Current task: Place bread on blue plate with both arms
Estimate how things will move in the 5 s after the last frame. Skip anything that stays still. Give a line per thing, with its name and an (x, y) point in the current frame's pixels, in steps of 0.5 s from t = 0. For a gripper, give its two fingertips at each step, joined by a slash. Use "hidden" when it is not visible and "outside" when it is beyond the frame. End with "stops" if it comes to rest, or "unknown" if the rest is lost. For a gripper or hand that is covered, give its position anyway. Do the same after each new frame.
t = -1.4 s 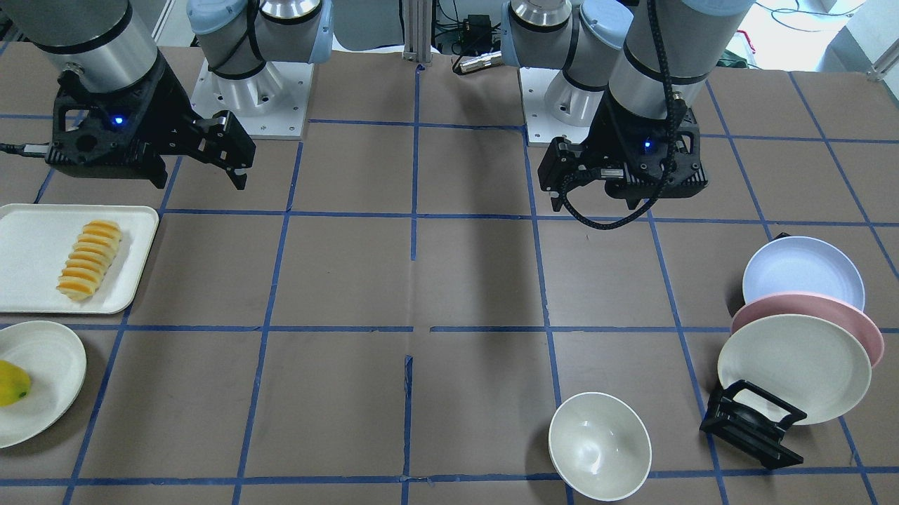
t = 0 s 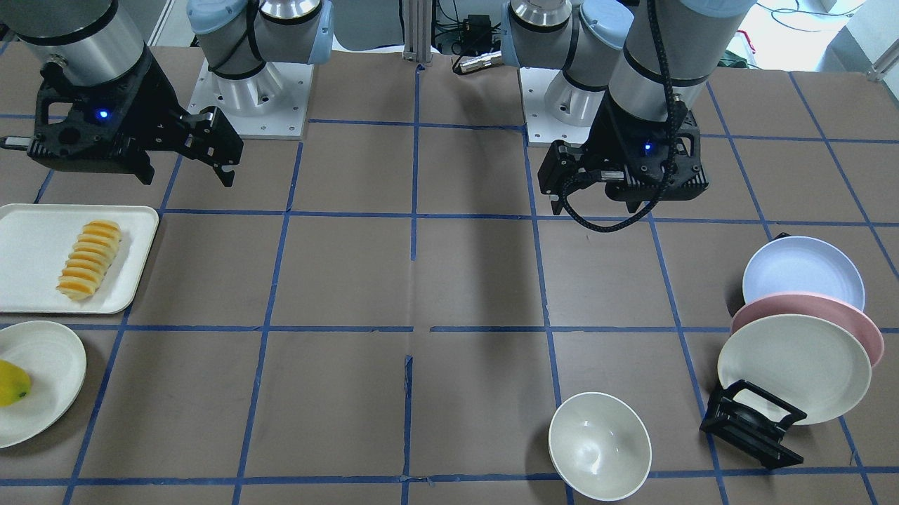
blue plate: (804, 279) (804, 279) (804, 279) (804, 279) (804, 279) (804, 279) (804, 279) (804, 279) (804, 279) (816, 263) (835, 239)
robot's left gripper: (628, 206)/(560, 208) (629, 206)/(560, 207) (632, 207)/(564, 209) (698, 222)/(636, 232) (790, 219)/(741, 241) (878, 188)/(842, 219) (895, 190)/(873, 222) (866, 239)/(849, 265) (848, 252)/(836, 269) (842, 258)/(839, 261) (853, 253)/(853, 253)
robot's right gripper: (230, 182)/(157, 180) (179, 197)/(111, 191) (120, 223)/(63, 218) (131, 244)/(79, 237) (117, 248)/(65, 241) (116, 256)/(65, 253) (116, 260)/(73, 259) (95, 255)/(81, 255) (92, 253)/(81, 253) stops

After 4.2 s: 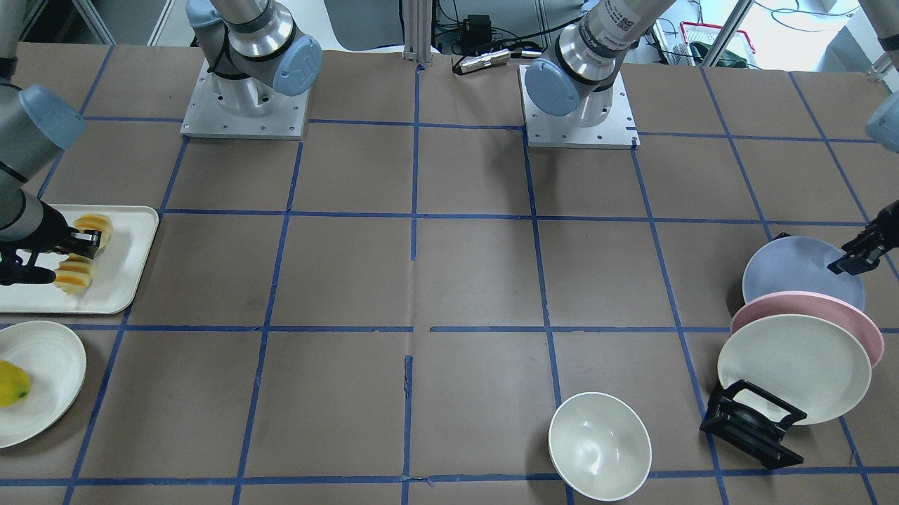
ridged golden bread loaf: (83, 254) (80, 253) (77, 251) (75, 250) (63, 250) (55, 246) (49, 239) (66, 235) (132, 236) (212, 257) (294, 280)
blue plate: (804, 279) (822, 255) (841, 231) (860, 206) (779, 228) (659, 254) (512, 281) (409, 302) (398, 313) stops
robot's left gripper: (846, 252)/(835, 269) (843, 258)/(843, 258) (862, 244)/(862, 244) outside (874, 180)/(874, 180) (708, 238)/(708, 238) (537, 286)/(537, 286) (462, 309)/(462, 309) (455, 323)/(453, 322) (507, 317)/(457, 305) (570, 227)/(505, 218)
robot's right gripper: (91, 253)/(82, 253) (90, 252)/(83, 252) (86, 252)/(78, 252) (82, 250)/(75, 249) (74, 249)/(66, 249) (59, 249)/(51, 248) (53, 247)/(45, 247) (50, 222)/(41, 222) (133, 233)/(125, 233) (243, 262)/(235, 263) (330, 284)/(323, 284)

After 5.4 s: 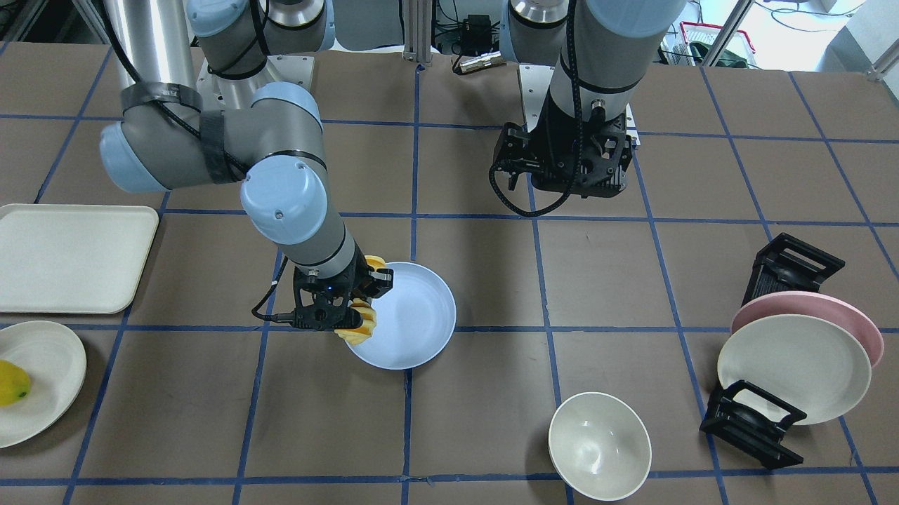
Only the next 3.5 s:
ridged golden bread loaf: (364, 300) (379, 304) (391, 308) stops
robot's left gripper: (589, 191)/(522, 184) (627, 204)/(558, 200) (629, 202)/(560, 200) stops
robot's right gripper: (375, 300)/(368, 300) (384, 305)/(378, 304) (401, 306)/(361, 303) (390, 310)/(336, 305) (340, 273)/(279, 267) (307, 214)/(240, 208) (250, 210)/(182, 199) (228, 245)/(159, 237)

